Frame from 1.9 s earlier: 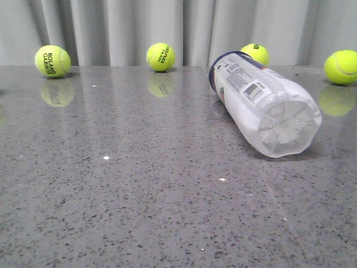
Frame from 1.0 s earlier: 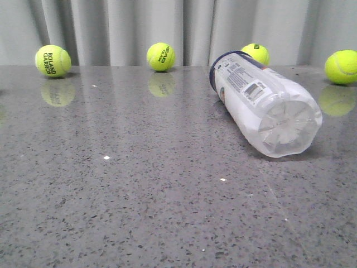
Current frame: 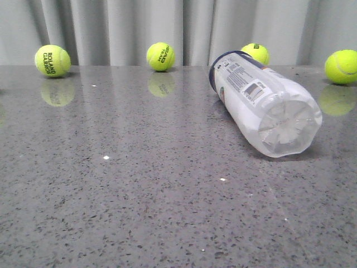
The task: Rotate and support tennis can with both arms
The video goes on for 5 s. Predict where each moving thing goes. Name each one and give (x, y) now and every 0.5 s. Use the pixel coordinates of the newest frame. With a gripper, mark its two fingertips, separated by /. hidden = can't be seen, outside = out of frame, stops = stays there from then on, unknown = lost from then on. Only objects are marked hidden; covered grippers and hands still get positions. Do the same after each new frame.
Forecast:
white tennis ball can: (262, 103) (262, 103) (263, 103) (265, 103) (272, 103) (275, 101) (245, 73) (195, 58) (166, 73) (166, 87) (165, 90)
robot's right gripper: outside outside (336, 24)/outside (261, 74)/(305, 87) (249, 112)/(291, 122) (252, 114)/(286, 123) (233, 85)/(260, 87) (178, 84)/(176, 67) (171, 124)/(168, 105) (171, 128)/(167, 104) (172, 112)/(168, 90)

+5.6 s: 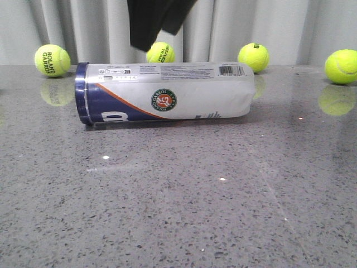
robot's left gripper: outside outside outside outside outside outside outside outside/(40, 19) (79, 81)/(103, 48) (120, 101)/(141, 65) (140, 100)/(152, 77)
robot's right gripper: (168, 59)/(190, 51) (210, 5)/(216, 6) (277, 10)/(277, 10) outside outside outside stops

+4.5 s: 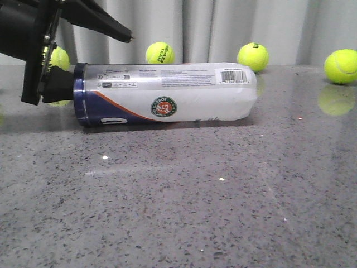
white tennis ball can: (164, 94) (167, 90) (155, 61) (143, 32) (127, 13) (92, 38) (63, 59) (74, 60) (103, 63) (105, 63) (106, 63)
robot's left gripper: (121, 101)/(142, 65) (140, 99)/(151, 77) (150, 78)/(152, 73) outside outside outside outside outside outside outside outside

